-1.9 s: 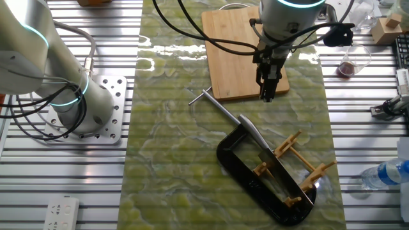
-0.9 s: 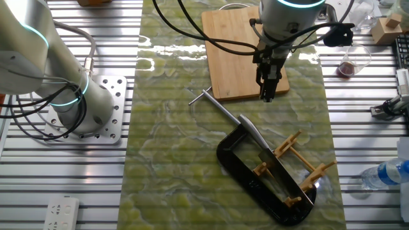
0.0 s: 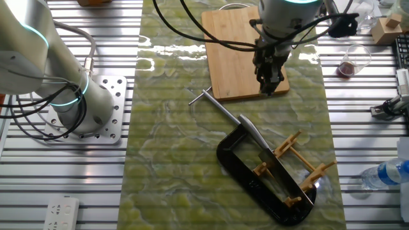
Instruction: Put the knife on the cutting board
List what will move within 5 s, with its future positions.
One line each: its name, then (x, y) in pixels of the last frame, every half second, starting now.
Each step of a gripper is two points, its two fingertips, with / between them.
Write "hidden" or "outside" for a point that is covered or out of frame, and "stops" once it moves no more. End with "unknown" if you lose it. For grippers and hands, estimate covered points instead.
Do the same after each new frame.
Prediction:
gripper: (259, 70)/(265, 96) (260, 81)/(263, 88) (261, 85)/(261, 85) (265, 99)/(265, 99) (268, 117)/(268, 117) (271, 132)/(271, 132) (275, 137)/(275, 137) (276, 137)/(276, 137) (284, 152)/(285, 152) (284, 168)/(296, 166) (285, 174)/(298, 170)

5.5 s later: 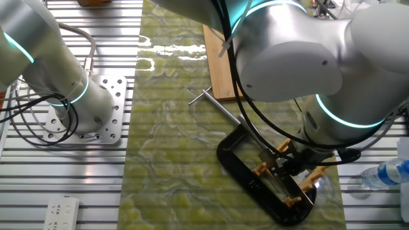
gripper: (285, 174)/(298, 170) (285, 174)/(298, 170) (284, 175)/(298, 170) (285, 181)/(298, 175) (284, 181)/(297, 174) (282, 181)/(295, 175) (278, 183)/(289, 178) (283, 180)/(284, 179) (286, 179)/(286, 178) (288, 176)/(288, 176) (289, 173)/(290, 173)

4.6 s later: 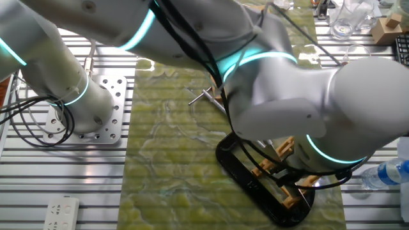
steel kitchen knife: (279, 161) (280, 156) (279, 148) (277, 141) (276, 129) (278, 119) (280, 113) (280, 110) (281, 105) (276, 84) (272, 55)
gripper: (288, 176)/(288, 176) (289, 173)/(290, 173) (288, 167)/(289, 167) (285, 158)/(285, 158) (281, 146)/(281, 146) (274, 132)/(275, 132) (270, 121)/(270, 121) (268, 115)/(268, 116) (268, 114)/(268, 114) (261, 83)/(261, 84) (255, 57)/(255, 57)

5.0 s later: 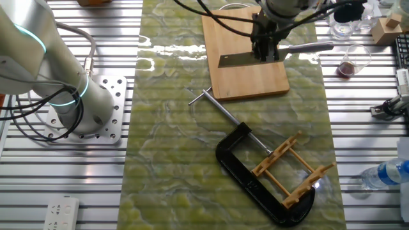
steel kitchen knife: (272, 55) (271, 52) (269, 51) (265, 41) (261, 25) (256, 9) (251, 8) (251, 13) (250, 17) (250, 20) (249, 23)
gripper: (255, 57)/(255, 57) (254, 56)/(254, 56) (254, 56)/(254, 56) (255, 49)/(255, 49) (252, 23)/(252, 23) (246, 6)/(246, 6) (242, 7)/(242, 7) (240, 16)/(240, 16) (239, 21)/(240, 22) (238, 24)/(238, 24) (237, 25)/(238, 25)

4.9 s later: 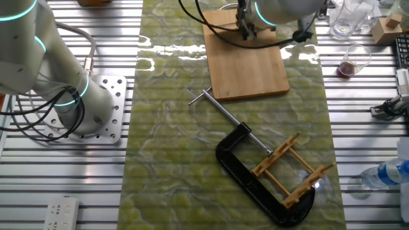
gripper: (238, 25)/(238, 25) (237, 25)/(238, 26) (237, 27)/(237, 27) (237, 27)/(237, 27) (237, 27)/(237, 27) (237, 27)/(237, 27) (236, 24)/(237, 30) (236, 24)/(237, 30) (237, 25)/(238, 31) (237, 29)/(238, 32) (243, 38)/(243, 38)

